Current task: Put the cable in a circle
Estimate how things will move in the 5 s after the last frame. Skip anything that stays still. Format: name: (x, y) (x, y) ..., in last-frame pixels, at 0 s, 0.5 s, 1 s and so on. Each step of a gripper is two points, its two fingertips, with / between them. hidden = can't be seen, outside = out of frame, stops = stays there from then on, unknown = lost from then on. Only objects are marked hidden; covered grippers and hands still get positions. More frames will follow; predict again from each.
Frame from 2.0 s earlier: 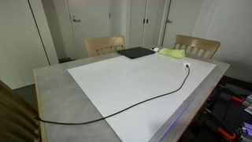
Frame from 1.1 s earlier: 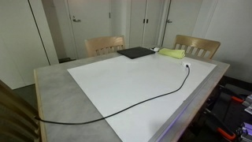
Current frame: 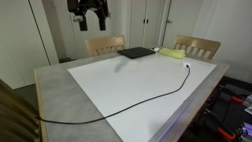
gripper: (102, 30)/(85, 30) (101, 30)/(85, 31) (83, 55)/(61, 63) (74, 82)/(52, 97) (71, 99)/(51, 117) (70, 102)/(50, 122) (69, 105)/(51, 129) (71, 105)/(51, 129) (76, 108)/(58, 132) (74, 111)/(59, 129) (69, 115)/(65, 120)

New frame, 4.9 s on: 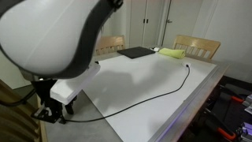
black cable: (124, 103) (125, 101) (125, 101) (123, 97) (126, 94) (129, 91) (132, 89) (135, 88) (136, 88) (137, 87) (140, 84)
gripper: (70, 114)/(63, 123) (69, 115)/(68, 116) (69, 115)/(68, 115) (64, 108)/(63, 109) (74, 81)/(74, 82) (75, 81)/(74, 82) (87, 77)/(86, 78) (95, 75)/(94, 75) (100, 74)/(99, 74) (101, 74)/(100, 74) (110, 70)/(109, 69)

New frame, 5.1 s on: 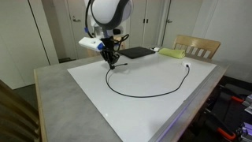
black cable: (141, 84) (147, 82) (150, 81) (152, 81) (153, 80) stops
gripper: (113, 69)/(112, 69) (126, 66)/(126, 65) (137, 66)/(137, 66) (140, 66)/(140, 65) (149, 64)/(149, 64) (149, 72)/(150, 72) (148, 71)/(151, 70) (156, 62)/(157, 59) (156, 62)/(157, 58) (164, 61)/(158, 58) (168, 60)/(160, 57)

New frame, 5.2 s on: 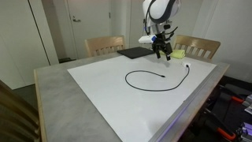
gripper: (168, 60)/(159, 58) (175, 59)/(163, 59) (177, 59)/(164, 60) (184, 57)/(171, 61) (187, 56)/(176, 59) (188, 58)/(178, 61) (191, 57)/(182, 61) (194, 60)/(184, 63) (191, 62)/(180, 63) (189, 63)/(178, 63) (193, 64)/(182, 64)

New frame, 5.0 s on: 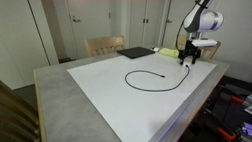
black cable: (154, 80) (155, 80) (154, 80) (152, 80) (152, 81) (152, 81) (150, 81) (149, 82) (148, 81) (147, 81) (146, 80)
white power adapter: (186, 64) (186, 64) (175, 62) (158, 61) (151, 62) (144, 64) (135, 67) (130, 68) (130, 68) (129, 68) (126, 70)
gripper: (193, 64)/(182, 64) (190, 65)/(184, 66) (179, 62)/(175, 64) (157, 61)/(155, 64) (156, 62)/(153, 64) (147, 64)/(146, 67) (136, 67)/(137, 70) (131, 68)/(133, 71) (130, 68)/(134, 70) (127, 68)/(133, 70) (124, 70)/(130, 71)

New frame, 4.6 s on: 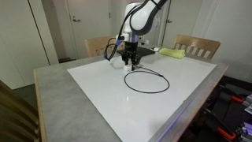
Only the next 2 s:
white power adapter: (128, 68) (125, 70) (122, 71) (119, 73) (117, 74)
gripper: (127, 68)/(133, 70) (123, 70)/(129, 72) (117, 72)/(123, 75) (115, 73)/(122, 76) (116, 62)/(124, 68)

